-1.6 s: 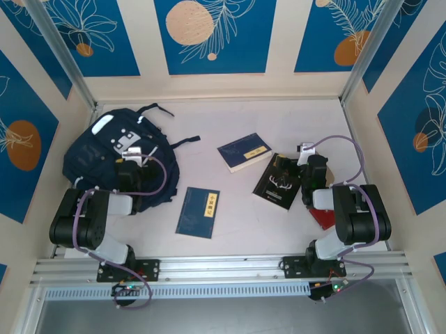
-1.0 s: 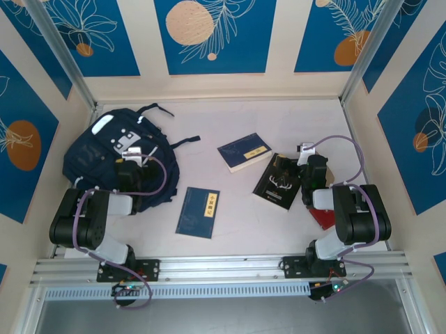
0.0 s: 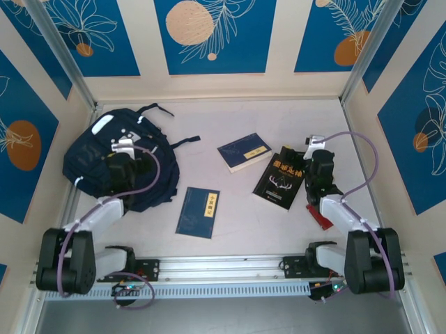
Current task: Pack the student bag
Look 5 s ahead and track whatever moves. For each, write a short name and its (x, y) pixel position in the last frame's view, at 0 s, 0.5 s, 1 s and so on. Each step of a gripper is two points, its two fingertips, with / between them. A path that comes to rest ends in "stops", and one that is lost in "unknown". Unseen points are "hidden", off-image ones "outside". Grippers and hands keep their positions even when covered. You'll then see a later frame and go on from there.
navy backpack: (121, 160) (124, 160) (128, 160) (143, 159) (177, 158) (184, 158) (184, 158) (184, 158) (181, 159) (175, 160) (164, 168)
thin blue book with yellow label: (198, 212) (198, 212) (198, 212) (203, 216) (217, 227) (231, 224) (244, 219) (252, 214) stops
thick navy book with yellow label: (245, 152) (245, 152) (245, 152) (247, 152) (253, 152) stops
robot's left gripper: (119, 155)/(144, 152) (126, 152)/(148, 142) (141, 146)/(157, 138) (183, 148)/(198, 142) (200, 145)/(217, 138) (177, 166)/(192, 159) (173, 167)/(188, 160) (152, 171)/(167, 162) (170, 175)/(181, 169) (164, 177)/(177, 170) (166, 174)/(183, 172)
robot's right gripper: (287, 147)/(311, 149) (284, 136)/(305, 146) (262, 148)/(281, 158) (256, 155)/(273, 163) (227, 195)/(242, 195) (220, 216)/(234, 214) (236, 203)/(251, 204) (253, 190)/(269, 192) (222, 162)/(237, 165) (205, 164)/(219, 168) (204, 178)/(221, 183)

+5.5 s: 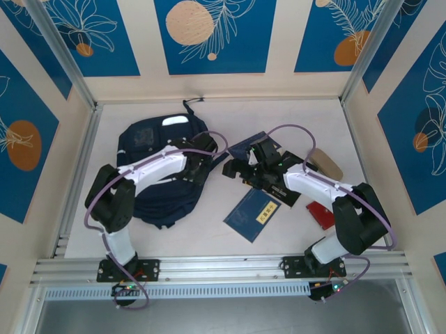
navy backpack: (164, 168) (164, 167) (163, 167) (163, 166) (161, 165) (162, 165) (162, 165) (163, 163) (165, 161) (167, 160) (168, 159)
robot's left gripper: (185, 177)/(196, 179) (187, 179)/(190, 181) (176, 164)/(177, 164) (165, 156)/(166, 156) (163, 151)/(163, 151) (163, 150)/(163, 150) (163, 149)/(163, 149) (163, 149)/(163, 149) (166, 147)/(166, 147) (175, 146)/(175, 146) (167, 141)/(167, 141)
robot's right gripper: (225, 173)/(243, 181) (229, 168)/(244, 176) (220, 167)/(233, 172) (212, 163)/(221, 161) (203, 156)/(211, 153) (203, 154)/(208, 152) (204, 158)/(207, 156) (207, 158)/(207, 158) (202, 175)/(203, 175) (214, 172)/(221, 169) (208, 155)/(213, 153)

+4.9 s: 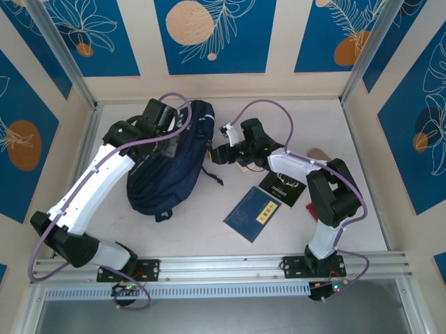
navy backpack: (168, 159) (167, 160) (167, 160) (167, 160) (167, 160) (169, 161) (172, 161) (176, 161) (180, 154) (184, 145) (183, 144)
robot's left gripper: (167, 141)/(167, 141) (166, 142)/(166, 142) (166, 142)/(166, 142) (166, 142)/(166, 142) (166, 142)/(166, 142) (166, 142)/(166, 142) (171, 146)/(171, 146) (191, 151)/(192, 151) (179, 146)/(194, 148) (192, 159)/(203, 165) (195, 159)/(197, 160)
robot's right gripper: (209, 155)/(215, 153) (208, 157)/(211, 155) (210, 155)/(216, 152) (208, 150)/(211, 148) (207, 153)/(210, 151) (204, 155)/(206, 153) (207, 162)/(207, 162) (199, 188)/(200, 188) (223, 160)/(224, 160) (225, 153)/(225, 153) (226, 156)/(226, 155)

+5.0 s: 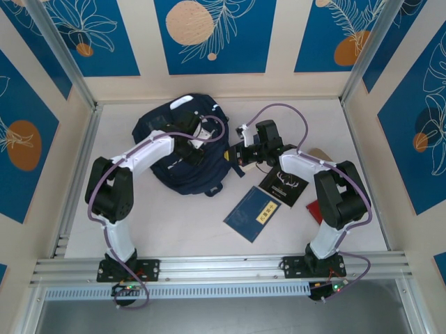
navy backpack: (183, 144) (183, 142) (183, 143) (183, 144) (185, 145) (186, 149) (184, 149) (180, 149) (176, 149) (172, 150) (168, 150)
robot's left gripper: (195, 159)/(197, 160) (188, 149)/(188, 149) (186, 148)/(186, 148) (187, 149)/(187, 149) (187, 150)/(187, 150) (187, 155)/(187, 155) (177, 148)/(188, 150) (186, 184)/(197, 183) (189, 185)/(197, 182) (180, 184)/(186, 182) (176, 185)/(182, 183)
robot's right gripper: (226, 155)/(226, 155) (223, 161)/(223, 161) (206, 174)/(206, 174) (204, 177)/(213, 175) (218, 146)/(230, 154) (207, 144)/(218, 153) (204, 146)/(206, 149) (199, 143)/(201, 145) (190, 146)/(192, 148) (182, 149)/(183, 151) (180, 149)/(182, 151)

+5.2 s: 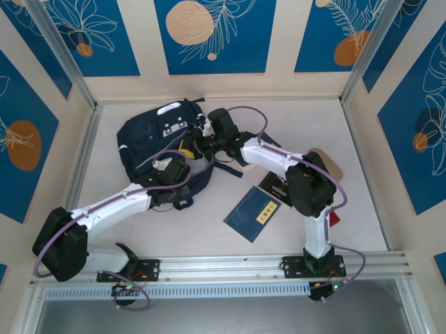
navy backpack: (166, 150) (165, 150) (165, 150) (169, 150) (174, 149) (177, 148) (178, 147) (180, 145) (183, 144) (183, 144) (178, 147)
robot's left gripper: (175, 187)/(180, 186) (174, 185)/(174, 185) (174, 186)/(174, 186) (176, 189)/(176, 189) (192, 184)/(192, 184) (198, 182)/(198, 182) (197, 182)/(197, 182) (187, 185)/(187, 185) (168, 185)/(168, 185) (151, 180)/(151, 180) (129, 181)/(138, 179)
robot's right gripper: (179, 149)/(181, 151) (179, 149)/(180, 151) (192, 156)/(194, 157) (200, 155)/(205, 158) (214, 162)/(227, 173) (213, 176)/(218, 182) (217, 181)/(218, 182) (227, 175)/(228, 175) (235, 172)/(235, 172) (237, 171)/(237, 172) (221, 180)/(222, 180)

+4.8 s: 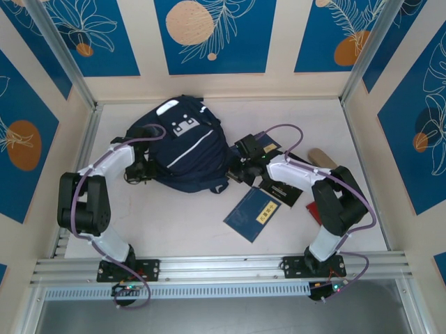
navy backpack: (183, 145) (171, 150) stops
thin blue book with yellow label: (252, 214) (252, 214) (252, 214) (248, 212) (238, 210) (231, 209) stops
robot's left gripper: (144, 180)/(144, 180) (115, 174)/(133, 170) (122, 164)/(147, 157) (135, 166)/(158, 159) (141, 168)/(162, 161) (167, 176)/(188, 173) (200, 193)/(215, 192) (210, 206)/(224, 207) (212, 209)/(225, 210) (213, 209)/(224, 209) (217, 209)/(226, 208)
robot's right gripper: (231, 175)/(231, 175) (203, 189)/(204, 190) (228, 182)/(246, 190) (247, 195)/(264, 201) (223, 192)/(240, 196) (238, 194)/(254, 198) (249, 205)/(257, 207) (249, 206)/(253, 207) (249, 206)/(253, 207) stops

